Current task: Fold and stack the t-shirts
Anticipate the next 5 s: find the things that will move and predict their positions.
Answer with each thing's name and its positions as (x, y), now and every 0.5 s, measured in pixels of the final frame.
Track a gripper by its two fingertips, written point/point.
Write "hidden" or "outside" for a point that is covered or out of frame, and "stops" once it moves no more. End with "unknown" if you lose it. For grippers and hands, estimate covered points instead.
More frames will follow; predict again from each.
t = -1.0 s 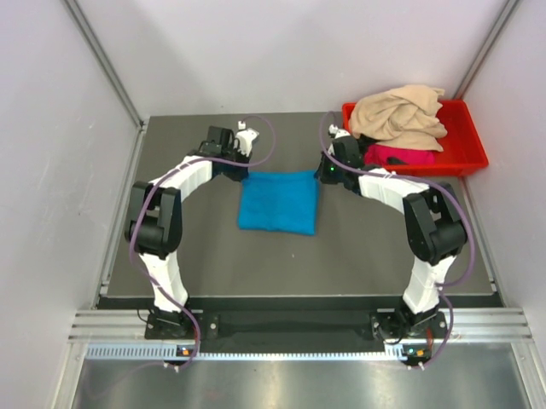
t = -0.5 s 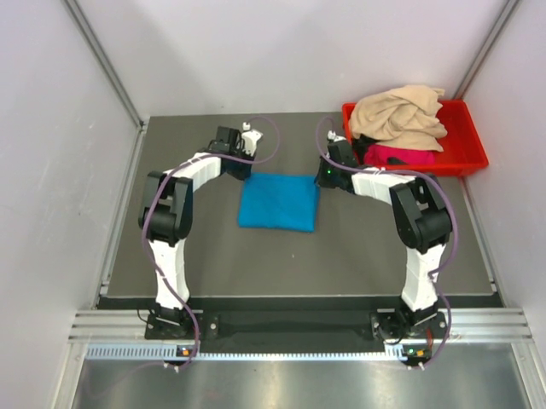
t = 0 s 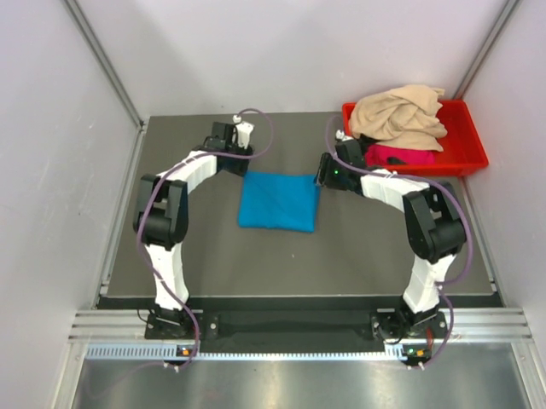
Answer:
robot's left gripper: (233, 165)/(246, 170) (232, 213)/(246, 219) (243, 221)/(243, 221) (238, 223)/(238, 223) (235, 230)/(235, 230) (234, 231)/(234, 231) (234, 233)/(234, 233) (228, 223)/(237, 230) (242, 188)/(242, 188) (242, 186)/(242, 186) (229, 182)/(233, 183)
robot's right gripper: (315, 182)/(327, 184) (310, 212)/(322, 215) (313, 225)/(313, 225) (314, 227)/(314, 227) (307, 191)/(318, 193) (303, 186)/(307, 187) (308, 185)/(308, 185) (307, 183)/(314, 185) (317, 167)/(318, 167) (295, 193)/(295, 193) (303, 192)/(303, 192)

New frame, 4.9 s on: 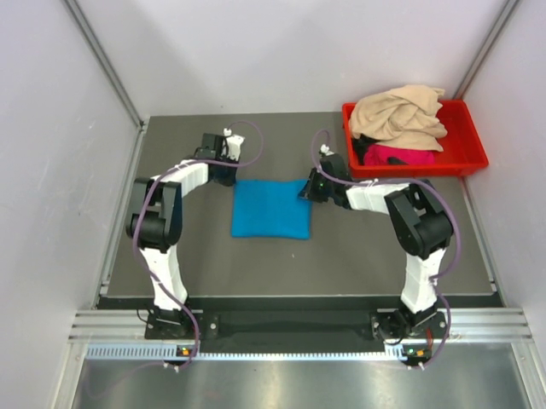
folded blue t-shirt: (271, 209) (271, 209) (271, 209) (263, 213) (216, 227) (182, 241) (148, 255) stops
robot's left gripper: (234, 182)/(234, 182) (225, 200)/(239, 200) (241, 205)/(247, 204) (236, 210)/(236, 210) (180, 228)/(180, 228) (127, 254)/(127, 254) (101, 247)/(123, 251) (92, 229)/(111, 232) (100, 233)/(115, 235) (116, 197)/(143, 204) (164, 214)/(190, 225)
robot's right gripper: (300, 195)/(300, 195) (312, 176)/(313, 176) (319, 181)/(319, 181) (325, 184)/(326, 184) (328, 185)/(329, 185) (333, 184)/(334, 184) (336, 181)/(336, 181) (337, 178)/(337, 178) (343, 178)/(344, 178) (358, 181)/(375, 184) (362, 203)/(384, 206)

